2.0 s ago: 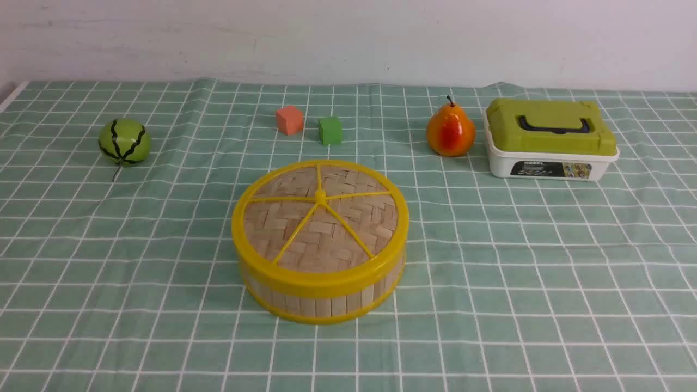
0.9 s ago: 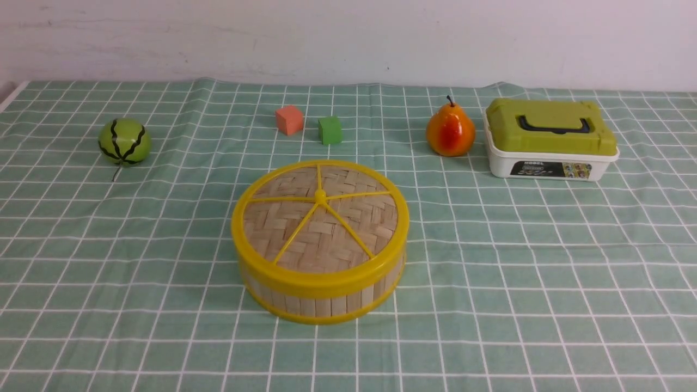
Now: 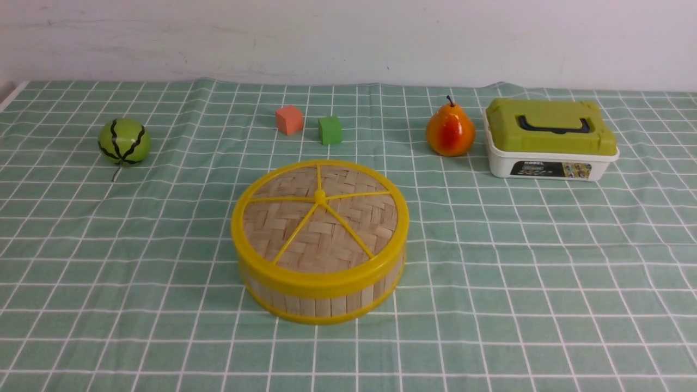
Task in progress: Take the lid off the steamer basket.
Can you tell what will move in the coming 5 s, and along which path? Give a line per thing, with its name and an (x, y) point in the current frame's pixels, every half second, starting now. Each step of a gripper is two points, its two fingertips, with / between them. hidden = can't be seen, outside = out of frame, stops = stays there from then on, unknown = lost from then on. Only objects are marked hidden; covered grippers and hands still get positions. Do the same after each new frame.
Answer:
yellow-rimmed woven steamer lid: (320, 225) (320, 225) (320, 225) (320, 225) (320, 225) (320, 225) (320, 225) (320, 225) (316, 217) (276, 144) (165, 175)
robot's left gripper: outside outside outside (161, 211)/(161, 211) (268, 166)/(268, 166) (294, 180)/(307, 180) (302, 196)/(327, 196) (308, 197)/(326, 198) (312, 193)/(322, 193) (260, 80)/(272, 81) (155, 155)/(169, 158)

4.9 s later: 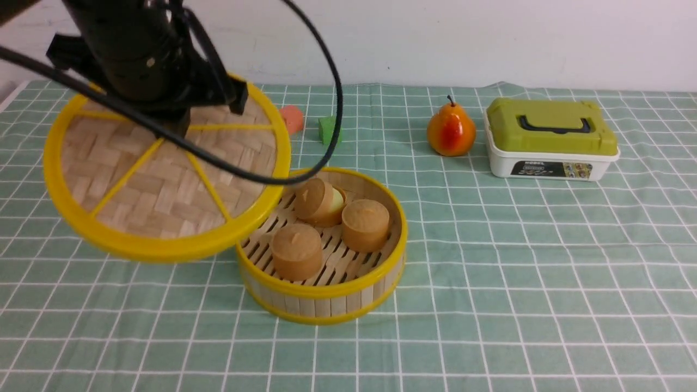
yellow-rimmed woven steamer lid: (167, 169) (156, 218) (145, 267) (141, 295) stops
robot's left gripper: (164, 122)/(177, 125) (74, 279)/(89, 278) (125, 268)/(137, 266) (131, 264)/(150, 260) (104, 221)/(127, 218) (67, 209)/(67, 209) (45, 351)/(45, 351) (15, 362)/(15, 362) (12, 361)/(12, 361) outside outside

